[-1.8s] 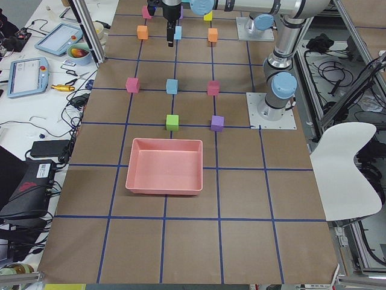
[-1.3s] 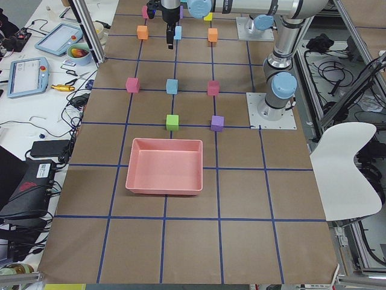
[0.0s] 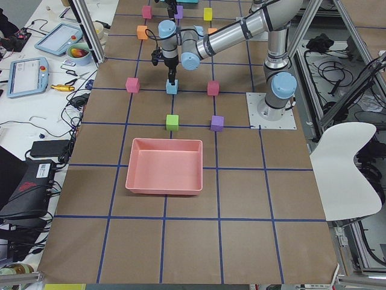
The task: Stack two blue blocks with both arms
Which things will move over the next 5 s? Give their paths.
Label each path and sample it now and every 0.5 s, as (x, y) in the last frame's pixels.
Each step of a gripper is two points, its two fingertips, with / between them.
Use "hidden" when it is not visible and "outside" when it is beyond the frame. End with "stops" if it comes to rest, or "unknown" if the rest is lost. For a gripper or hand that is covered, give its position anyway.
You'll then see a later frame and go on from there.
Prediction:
light blue block: (172, 86) (172, 86) (172, 86) (172, 86) (170, 86) (169, 85) (167, 84) (165, 82) (163, 79) (161, 75) (162, 69)
robot's left gripper: (173, 85)/(175, 74) (174, 92)/(175, 81) (174, 93)/(175, 82) (174, 91)/(175, 84) (173, 90)/(173, 84) (170, 89)/(171, 83) (169, 89)/(170, 82) (165, 86)/(166, 80) (164, 84)/(165, 78) (163, 81)/(164, 75) (163, 79)/(164, 73)
robot's right gripper: (174, 23)/(176, 16) (175, 31)/(177, 24) (175, 34)/(178, 27) (175, 38)/(177, 31) (174, 35)/(175, 30) (164, 36)/(166, 31) (162, 53)/(164, 48) (165, 60)/(167, 55) (166, 63)/(168, 57) (166, 62)/(168, 56) (163, 60)/(166, 51)

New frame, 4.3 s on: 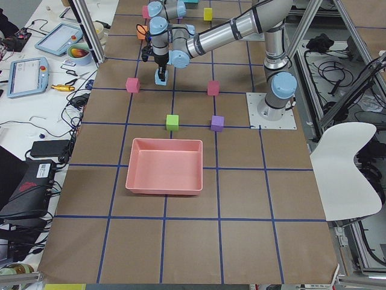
light blue block: (161, 77) (161, 71) (162, 65) (163, 58) (166, 48) stops
robot's left gripper: (163, 82)/(164, 76) (163, 79)/(164, 73) (164, 76)/(165, 70) (165, 62)/(165, 56) (168, 52)/(168, 47) (167, 51)/(167, 45) (167, 52)/(167, 46) (167, 53)/(167, 48) (167, 54)/(167, 44) (163, 49)/(165, 38) (164, 52)/(167, 40)
robot's right gripper: (166, 62)/(168, 57) (165, 62)/(168, 54) (159, 46)/(162, 38) (162, 22)/(165, 14) (172, 6)/outside (179, 1)/outside outside outside outside stops

